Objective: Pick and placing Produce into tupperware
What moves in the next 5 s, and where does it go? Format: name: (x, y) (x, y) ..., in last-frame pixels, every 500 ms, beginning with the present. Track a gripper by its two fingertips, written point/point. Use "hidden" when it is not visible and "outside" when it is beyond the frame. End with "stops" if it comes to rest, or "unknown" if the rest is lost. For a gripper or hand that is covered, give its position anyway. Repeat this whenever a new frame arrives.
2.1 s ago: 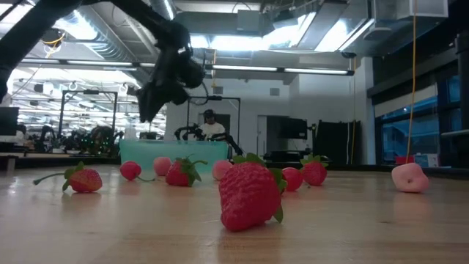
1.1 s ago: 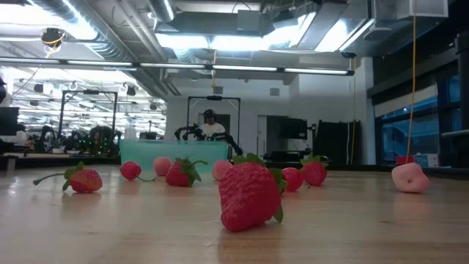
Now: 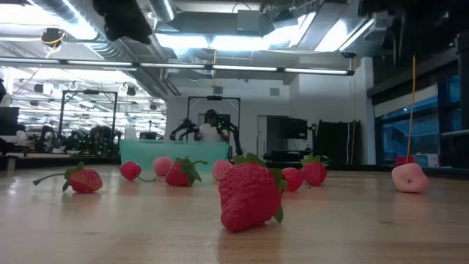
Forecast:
pink toy peach: (410, 178) (410, 178) (410, 178) (410, 178) (410, 178) (410, 178) (410, 178) (410, 178) (409, 178) (394, 166) (357, 136)
robot's left gripper: (151, 43)/(152, 35) (154, 49)/(154, 43) (155, 48)/(155, 43) (155, 48)/(155, 43) stops
robot's right gripper: (408, 61)/(403, 71) (399, 102)/(395, 110) (392, 84)/(380, 101) (418, 105)/(397, 118) (422, 111)/(403, 116) (436, 141)/(412, 149) (451, 166)/(419, 171) (445, 194)/(410, 192) (426, 194)/(394, 191) (421, 194)/(396, 192) (388, 168)/(373, 168)

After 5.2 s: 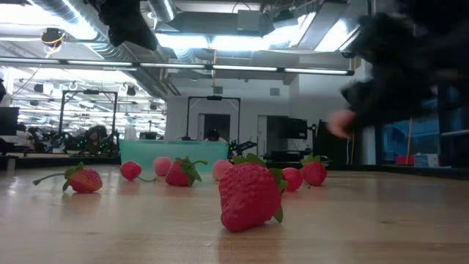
pink toy peach: (342, 124) (255, 72) (225, 65) hidden hidden hidden hidden hidden hidden hidden hidden
robot's left gripper: (156, 49)/(156, 47) (148, 57)/(148, 52) (144, 61)/(144, 55) stops
robot's right gripper: (335, 131)/(327, 131) (244, 55)/(245, 58) (208, 92)/(211, 93) (195, 130)/(198, 131) (199, 141)/(203, 143) (197, 147)/(201, 149) (200, 149)/(204, 152) (196, 149)/(200, 151) stops

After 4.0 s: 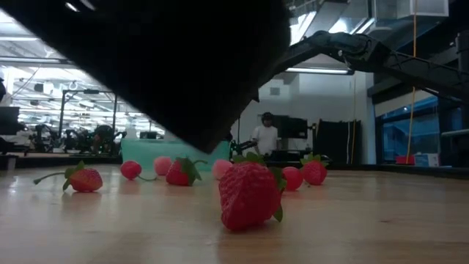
robot's right gripper: (195, 149)/(199, 151) (195, 147)/(199, 149) (195, 147)/(199, 149) (196, 146)/(200, 148) (195, 145)/(199, 147) (193, 143)/(198, 146) (199, 129)/(206, 135) (247, 74)/(250, 81) (283, 26)/(283, 37) (302, 54)/(298, 65) (303, 113)/(299, 123)

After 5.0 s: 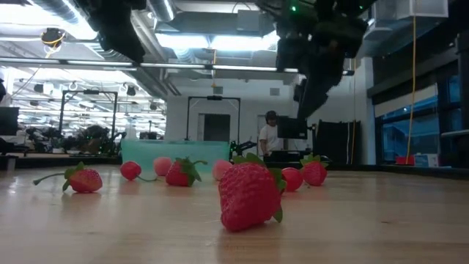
pink toy peach: (162, 166) (162, 166) (162, 166) (162, 166) (163, 166) (175, 146) (199, 109) (212, 95) (226, 81) (220, 87) hidden
robot's left gripper: (143, 63)/(143, 57) (165, 107)/(166, 103) (164, 139)/(160, 140) (166, 160)/(162, 163) (167, 168)/(164, 172) (168, 164)/(168, 166) (209, 99)/(211, 98) (205, 118)/(209, 117) (230, 83)/(231, 76) (215, 108)/(217, 104) (203, 151)/(206, 149)
robot's right gripper: (303, 113)/(299, 123) (324, 139)/(318, 147) (346, 120)/(333, 127) (364, 96)/(352, 105) (364, 77)/(353, 87) (365, 77)/(354, 87) stops

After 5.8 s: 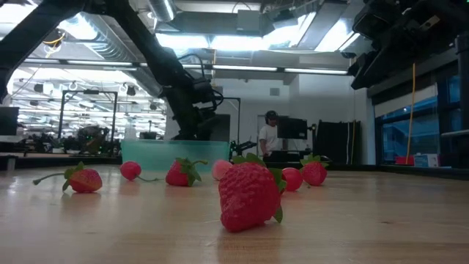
robot's left gripper: (205, 161)/(210, 159) (204, 161)/(211, 159) (204, 126)/(210, 122) (202, 102)/(207, 95) (217, 89)/(219, 81) (227, 87)/(229, 80) (225, 106)/(225, 96) (221, 153)/(218, 151) (221, 175)/(219, 176) (229, 178)/(228, 179) (229, 179)/(228, 180)

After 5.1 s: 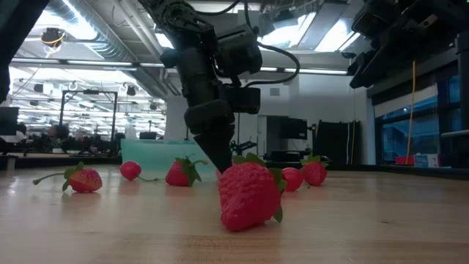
pink toy peach: (226, 170) (227, 133) (218, 94) (196, 110) hidden hidden hidden hidden hidden hidden hidden
robot's left gripper: (229, 179)/(229, 180) (232, 136)/(232, 135) (220, 98)/(222, 97) (196, 116)/(200, 115) (192, 154)/(196, 154) (190, 163)/(195, 162) (189, 163)/(197, 162) (196, 140)/(205, 138) (223, 119)/(229, 113) (237, 111)/(236, 105) (238, 111)/(239, 105)

